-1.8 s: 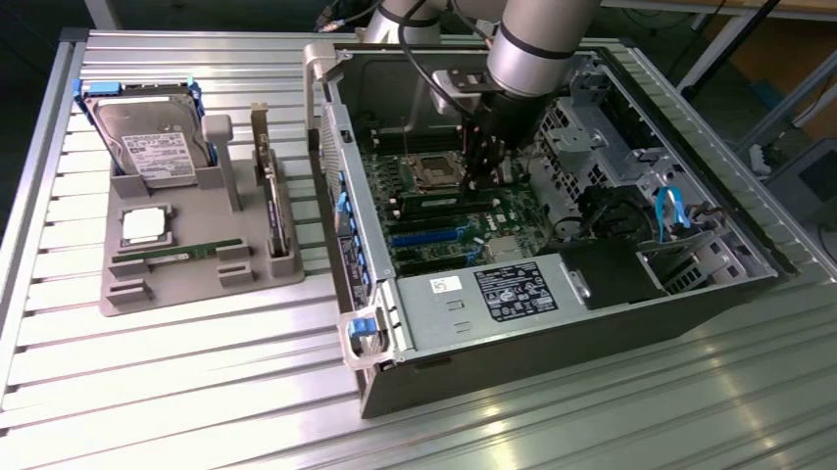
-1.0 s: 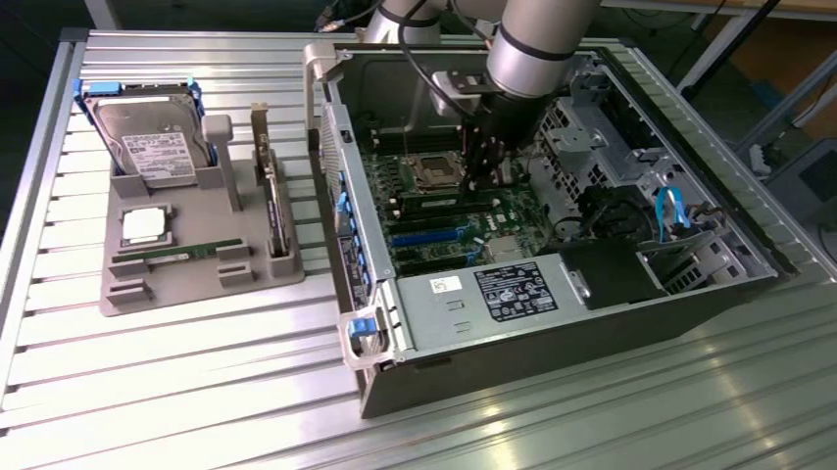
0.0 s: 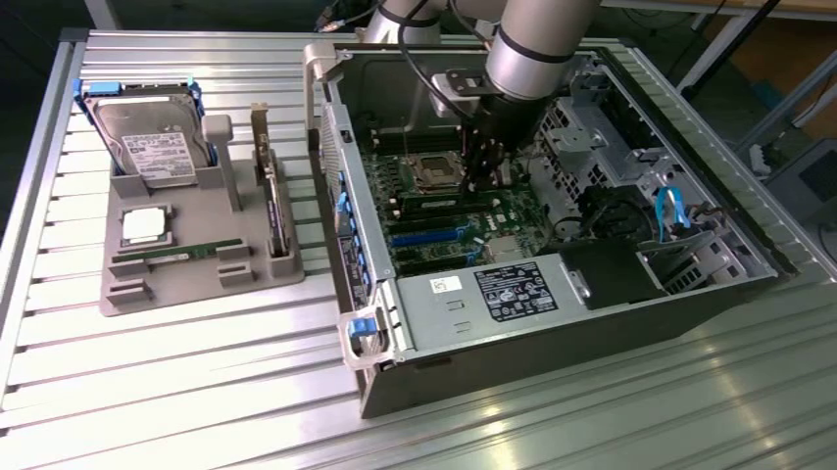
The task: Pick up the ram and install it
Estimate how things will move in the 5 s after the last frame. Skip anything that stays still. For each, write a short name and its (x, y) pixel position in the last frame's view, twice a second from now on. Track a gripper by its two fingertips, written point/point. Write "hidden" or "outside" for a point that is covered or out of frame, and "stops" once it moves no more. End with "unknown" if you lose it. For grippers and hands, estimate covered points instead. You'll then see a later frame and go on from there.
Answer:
green RAM stick: (449, 201) (449, 200) (449, 199) (450, 198) (451, 197) (452, 196) (454, 193) (456, 188) (460, 179) (465, 167) (471, 154)
gripper: (445, 205)/(445, 206) (445, 205)/(445, 206) (445, 204)/(446, 205) (446, 201)/(447, 202) (447, 201)/(447, 202) (447, 200)/(448, 201) (448, 199)/(448, 200) (449, 195)/(450, 196) (454, 184)/(454, 185) (457, 174)/(458, 176) (462, 161)/(463, 162)

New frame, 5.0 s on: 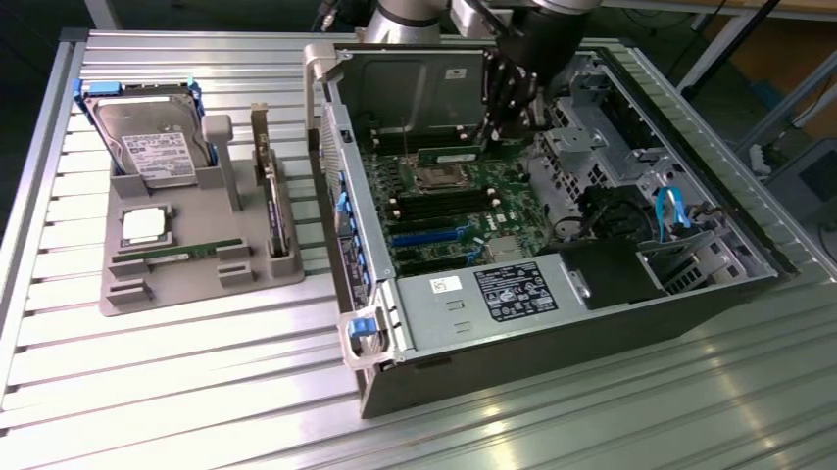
green RAM stick: (471, 154) (474, 144) (476, 138) (476, 138) (476, 138) (474, 143) (472, 149) (469, 155) (467, 162) (464, 169) (460, 176)
gripper: (462, 161)/(463, 162) (466, 152)/(466, 153) (469, 144)/(470, 145) (469, 144)/(470, 145) (469, 144)/(470, 145) (469, 144)/(470, 145) (466, 152)/(467, 153) (463, 159)/(464, 160) (461, 166)/(461, 167) (459, 171)/(459, 172) (455, 180)/(456, 181)

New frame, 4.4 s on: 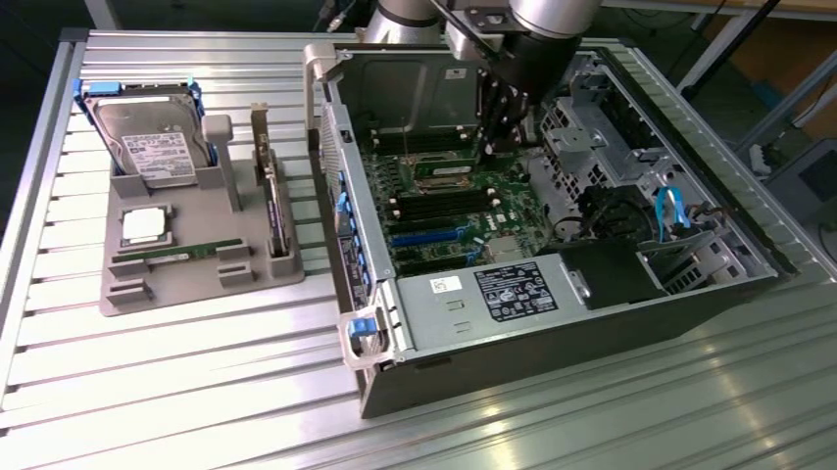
green RAM stick: (464, 167) (461, 175) (458, 182) (455, 188) (453, 193) (450, 196) stops
gripper: (459, 170)/(459, 171) (456, 178)/(456, 179) (453, 185)/(454, 186) (451, 192)/(451, 193) (448, 198)/(448, 199) stops

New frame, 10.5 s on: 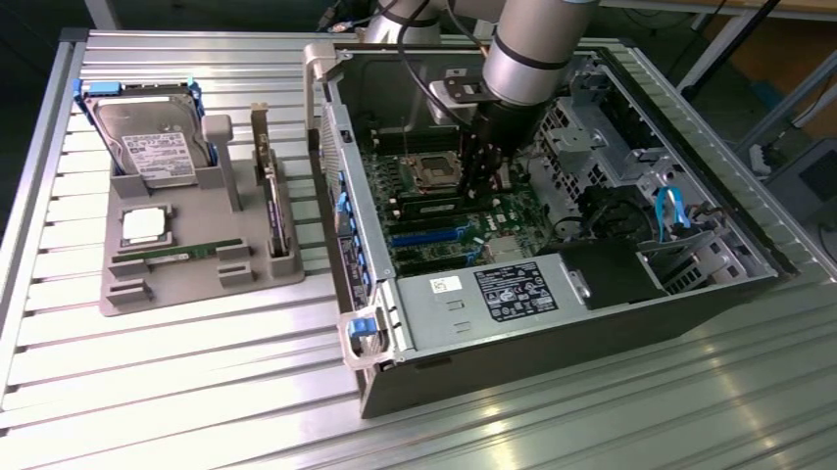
gripper: (442, 205)/(445, 213) (442, 204)/(445, 213) (442, 204)/(445, 213) (442, 204)/(445, 213) (443, 202)/(446, 211) (445, 195)/(449, 205) (448, 189)/(452, 198) (452, 177)/(456, 186) (457, 165)/(461, 174) (460, 157)/(464, 167) (462, 150)/(467, 160)

